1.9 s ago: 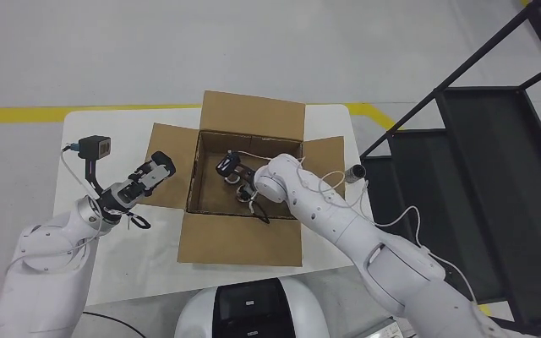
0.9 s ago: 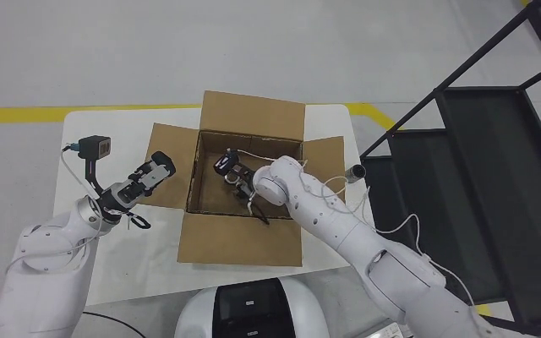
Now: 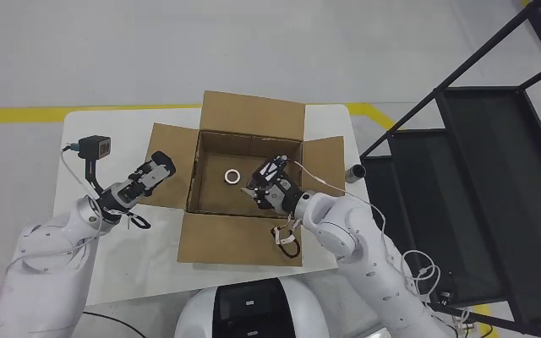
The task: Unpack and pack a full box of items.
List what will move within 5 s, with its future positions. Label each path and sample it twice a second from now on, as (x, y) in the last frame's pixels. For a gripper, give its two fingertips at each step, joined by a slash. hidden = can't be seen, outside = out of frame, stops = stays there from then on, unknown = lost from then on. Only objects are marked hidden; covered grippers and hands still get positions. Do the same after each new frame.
shiny metal flange: (252, 186) (288, 186) (325, 186) (350, 185) (356, 183) (357, 184) (361, 196) (354, 203) (348, 205) stops
robot's right gripper: (242, 189)/(257, 174) (242, 189)/(257, 174) (282, 195)/(298, 180) (351, 184)/(366, 177) (348, 183)/(363, 177) (348, 183)/(363, 177) (358, 191)/(373, 190) (343, 197)/(359, 198) (336, 202)/(352, 202) (328, 202)/(364, 203) (362, 180)/(404, 185)

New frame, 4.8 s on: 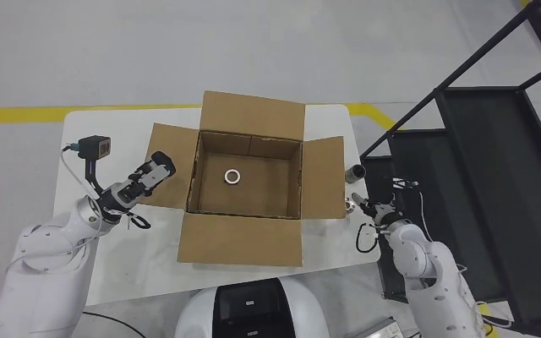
robot's right gripper: (350, 194)/(389, 199) (338, 170)/(387, 157) (256, 201)/(296, 167) (246, 197)/(285, 163) (246, 197)/(285, 163) (213, 188)/(244, 147) (210, 183)/(227, 159) (221, 186)/(247, 156) (225, 178)/(239, 165) (230, 175)/(240, 168) (231, 178)/(238, 173)

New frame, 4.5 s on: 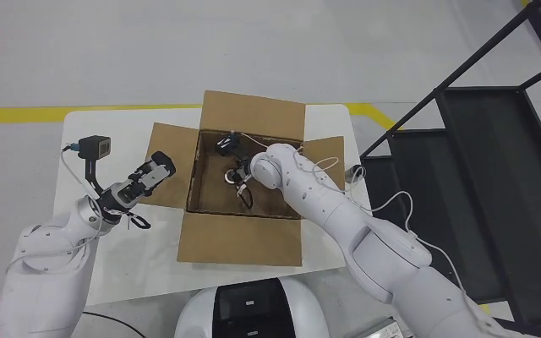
silver metal ring: (232, 177) (228, 177) (224, 177) (222, 178) (233, 180) (234, 180) (250, 188) (309, 217) (332, 237) (342, 232) (347, 229)
robot's right gripper: (230, 175)/(240, 168) (231, 178)/(238, 173) (226, 173)/(226, 173) (226, 173)/(226, 173) (236, 173)/(237, 172) (236, 173)/(237, 172) (248, 182)/(248, 181) (318, 210)/(318, 210) (327, 238)/(328, 237) (340, 228)/(341, 228) (352, 227)/(352, 227)

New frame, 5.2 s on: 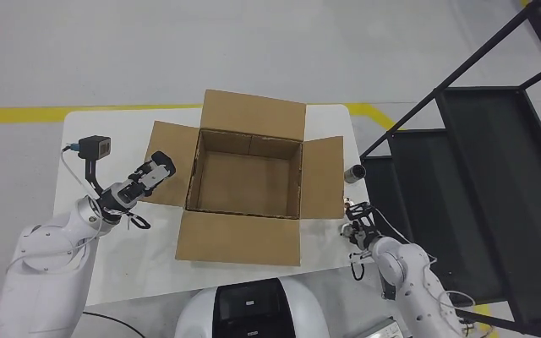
silver metal ring: (347, 229) (348, 229) (349, 228) (349, 228) (349, 228) (357, 219) (373, 204) (318, 184) (271, 175) (250, 181) (249, 184)
robot's right gripper: (350, 227)/(351, 227) (340, 230)/(368, 221) (343, 237)/(375, 222) (344, 222)/(360, 220) (346, 227)/(360, 226) (347, 224)/(352, 224) (377, 201)/(377, 201) (342, 175)/(343, 174) (265, 170)/(266, 169) (247, 183)/(261, 170) (272, 198)/(313, 159)

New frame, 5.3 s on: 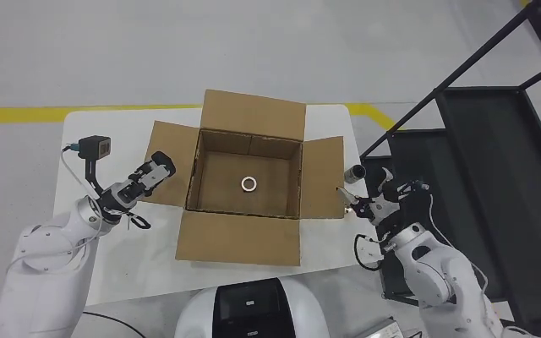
shiny metal flange: (347, 205) (347, 205) (347, 205) (347, 205) (348, 206) (362, 203) (355, 179) (282, 171) (254, 170) (242, 170) (232, 170)
robot's right gripper: (334, 191)/(377, 170) (348, 200)/(384, 192) (336, 201)/(373, 198) (325, 203)/(361, 200) (335, 203)/(353, 202) (346, 200)/(364, 199) (353, 175)/(376, 168) (268, 172)/(286, 158) (240, 180)/(253, 166) (224, 196)/(242, 170) (243, 204)/(276, 159)

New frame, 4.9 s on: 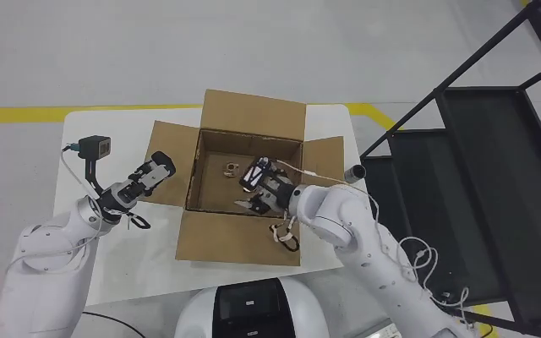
gray metal tube: (355, 174) (355, 174) (355, 174) (355, 174) (355, 174) (355, 174) (355, 174) (359, 166) (350, 154) (296, 163) (230, 177)
robot's right gripper: (235, 207)/(265, 163) (313, 172)/(359, 147) (364, 164)/(399, 166) (345, 171)/(378, 178) (338, 168)/(374, 176) (346, 168)/(364, 173) (347, 170)/(361, 173) (354, 162)/(369, 165) (358, 152)/(378, 151) (255, 180)/(270, 167) (218, 186)/(228, 172)

